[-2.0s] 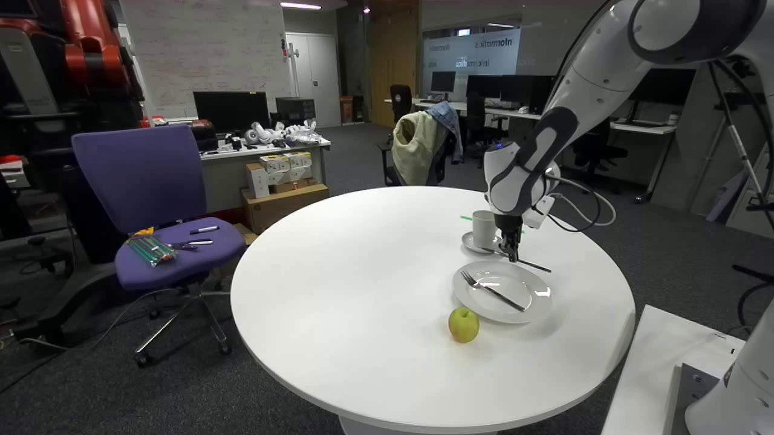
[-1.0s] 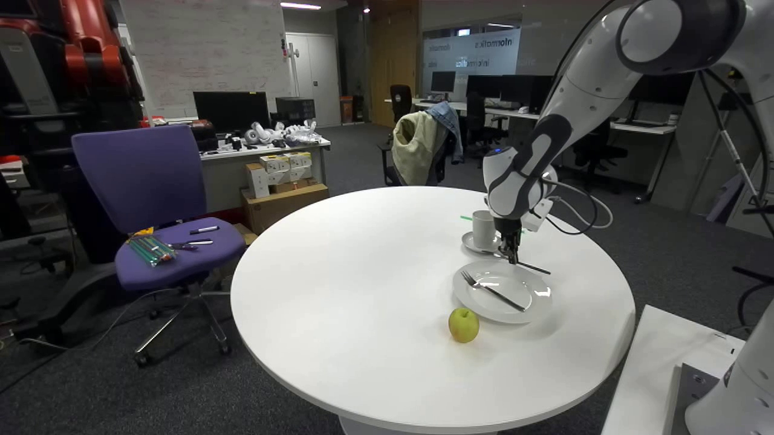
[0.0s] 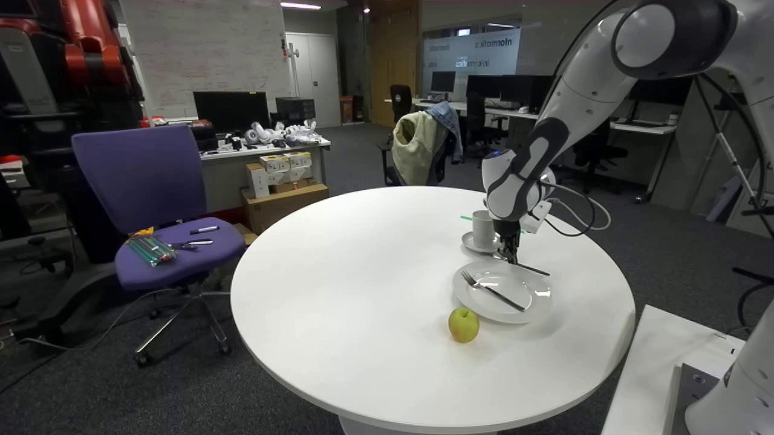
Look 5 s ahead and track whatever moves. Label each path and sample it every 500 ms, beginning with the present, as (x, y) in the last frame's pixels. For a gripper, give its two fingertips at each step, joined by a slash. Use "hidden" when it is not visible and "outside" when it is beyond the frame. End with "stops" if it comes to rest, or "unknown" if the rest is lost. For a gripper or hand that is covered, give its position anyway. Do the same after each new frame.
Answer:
gripper: (514, 263)/(512, 264) (513, 263)/(512, 265) (512, 264)/(511, 266) (512, 264)/(511, 266) (512, 264)/(511, 267) (512, 264)/(511, 266) (511, 262)/(510, 263) (509, 256)/(509, 257) (505, 246)/(505, 248) (497, 253)/(495, 255) (495, 251)/(490, 264)

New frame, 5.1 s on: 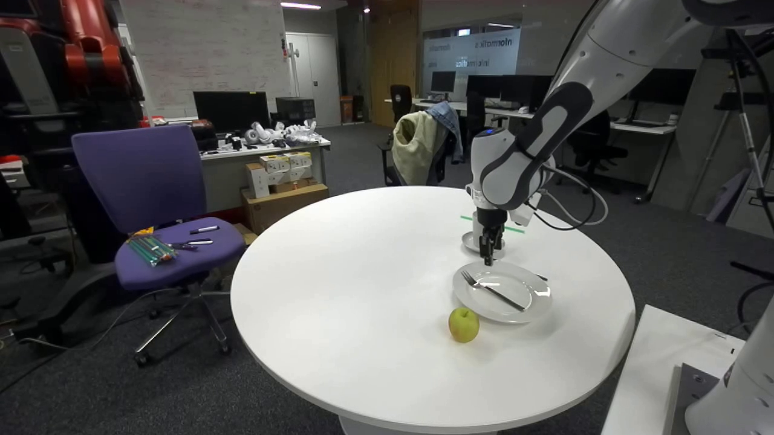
metal fork: (492, 291) (492, 291) (492, 291) (492, 291) (492, 291) (492, 291) (493, 289) (493, 288) (487, 286) (478, 285) (473, 289)
gripper: (497, 249)/(489, 264) (502, 248)/(486, 263) (508, 249)/(489, 263) (508, 255)/(490, 269) (507, 274)/(490, 291) (506, 282)/(491, 299) (500, 287)/(494, 294) (497, 288)/(494, 290) (492, 287)/(489, 290) (481, 286)/(479, 289) (477, 287)/(475, 290)

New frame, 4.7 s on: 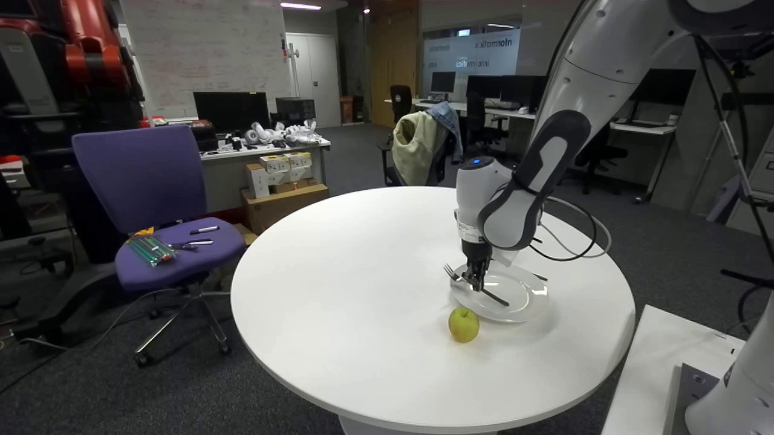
metal fork: (475, 285) (471, 293) (469, 301) (470, 303) (476, 303) (483, 301) (489, 298) (483, 299) (471, 304) (464, 310) (465, 314)
gripper: (478, 286)/(476, 289) (475, 292)/(473, 296) (473, 302)/(470, 305) (473, 304)/(471, 307) (477, 304)/(475, 307) (488, 302)/(485, 304) (492, 299)/(489, 301) (486, 299)/(483, 302) (473, 304)/(471, 307) (467, 310)/(464, 313) (468, 315)/(465, 318)

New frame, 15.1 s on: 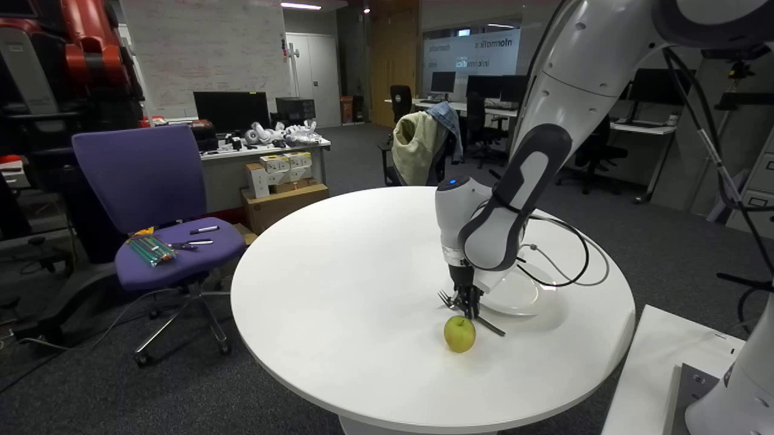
gripper: (474, 312)/(469, 317) (473, 311)/(468, 316) (470, 300)/(465, 305) (472, 288)/(466, 293) (478, 285)/(473, 290) (486, 287)/(480, 291) (492, 293)/(487, 297) stops

